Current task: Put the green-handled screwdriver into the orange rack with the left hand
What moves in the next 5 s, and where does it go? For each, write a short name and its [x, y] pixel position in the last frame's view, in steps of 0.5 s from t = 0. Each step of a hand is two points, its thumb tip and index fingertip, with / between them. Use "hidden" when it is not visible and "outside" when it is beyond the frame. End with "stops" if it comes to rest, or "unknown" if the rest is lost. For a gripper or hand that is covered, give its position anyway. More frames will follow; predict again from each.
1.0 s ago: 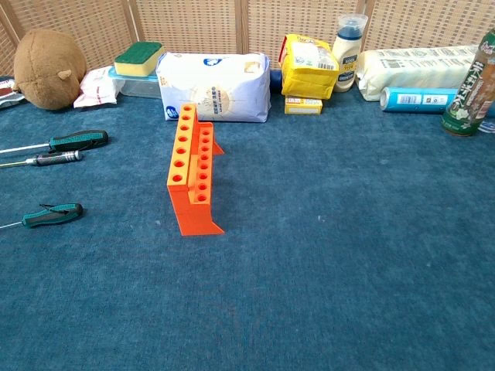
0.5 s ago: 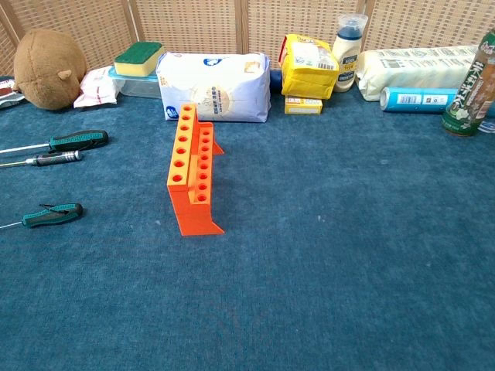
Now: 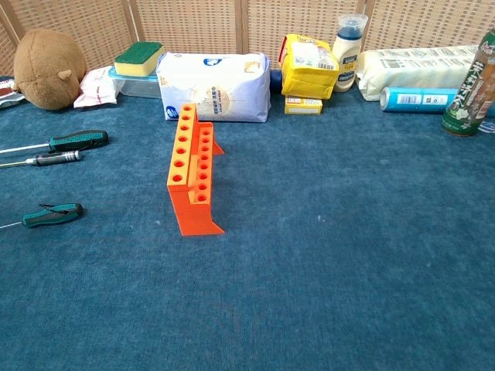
small green-handled screwdriver: [46, 216] [46, 216] [46, 216] [46, 216] [46, 216] [46, 218] [32, 192] [37, 135] [37, 86] [86, 67] [133, 86]
left robot hand: outside [9, 233]/[36, 193] [39, 226]/[63, 194] [49, 226]/[71, 199] [56, 228]/[78, 202] [59, 226]/[77, 209] [42, 202]/[63, 184] [35, 150]/[60, 127] [31, 91]/[55, 56] [76, 68]/[103, 28] [126, 89]/[150, 53]

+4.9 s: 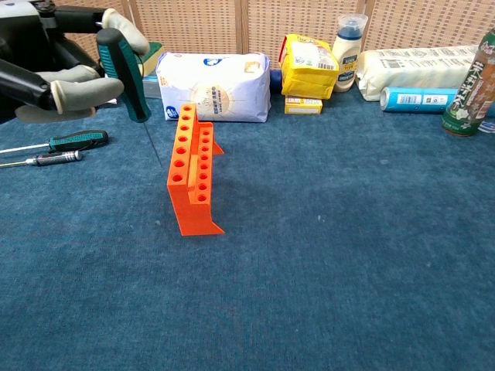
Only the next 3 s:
small green-handled screwdriver: [128, 83] [150, 95] [161, 104] [164, 113] [166, 127] [168, 144] [170, 156]
left robot hand: [121, 87]/[145, 51] [144, 96]/[168, 63] [156, 106]/[179, 75] [161, 115]/[182, 86] [162, 128]/[182, 100] [164, 145]/[183, 118] [164, 152]/[189, 94]

